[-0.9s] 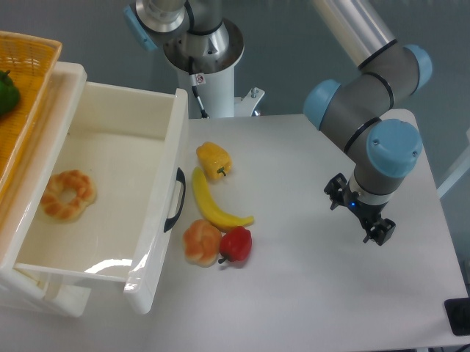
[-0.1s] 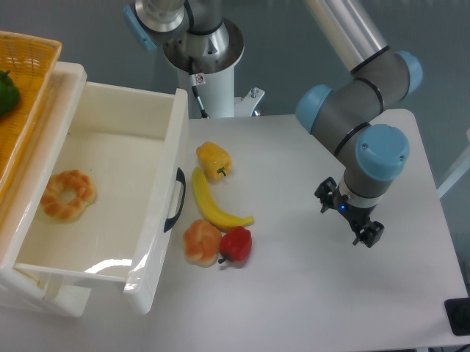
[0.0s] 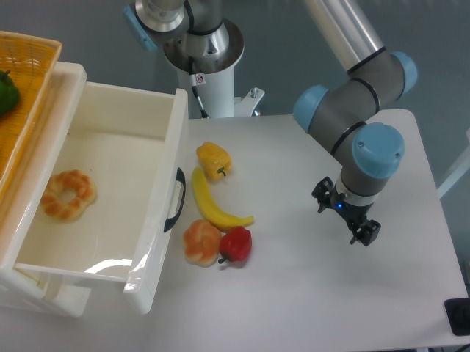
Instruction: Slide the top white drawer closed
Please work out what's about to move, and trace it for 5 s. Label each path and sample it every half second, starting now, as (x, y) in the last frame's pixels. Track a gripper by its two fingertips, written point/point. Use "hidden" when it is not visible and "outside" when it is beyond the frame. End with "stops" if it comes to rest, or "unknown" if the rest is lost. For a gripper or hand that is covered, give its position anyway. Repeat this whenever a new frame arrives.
white drawer with black handle: (105, 191) (105, 191) (105, 191) (105, 191) (105, 191) (105, 191) (105, 191) (104, 190) (101, 188) (91, 186) (80, 185)
braided ring bread: (68, 195) (68, 195) (68, 195) (68, 195) (68, 195) (68, 195) (68, 195) (67, 195) (64, 194) (55, 192) (42, 190)
gripper: (352, 238)/(323, 209) (344, 241)/(312, 215) (308, 242)/(302, 239) (265, 233)/(265, 233) (211, 227)/(211, 227) (198, 213)/(198, 213) (190, 209)/(190, 209) (187, 207)/(187, 207) (180, 204)/(180, 204) (169, 201)/(169, 201) (157, 197)/(157, 197)

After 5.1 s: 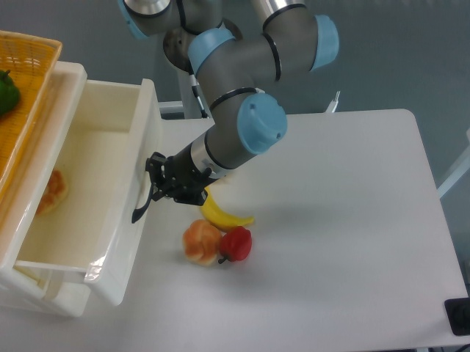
white drawer with black handle: (79, 185) (68, 183) (55, 182) (44, 181) (35, 181) (28, 180) (23, 183) stops
braided ring bread: (41, 190) (30, 188) hidden hidden hidden hidden hidden hidden hidden hidden hidden
gripper: (154, 195)/(154, 195) (143, 193)/(143, 193) (127, 192)/(127, 192) (115, 192)/(115, 192) (107, 190)/(107, 190) (98, 189)/(98, 189) (94, 196)/(94, 196) (130, 210)/(123, 205) (215, 228)/(184, 212) (296, 230)/(256, 209) (344, 246)/(312, 217)

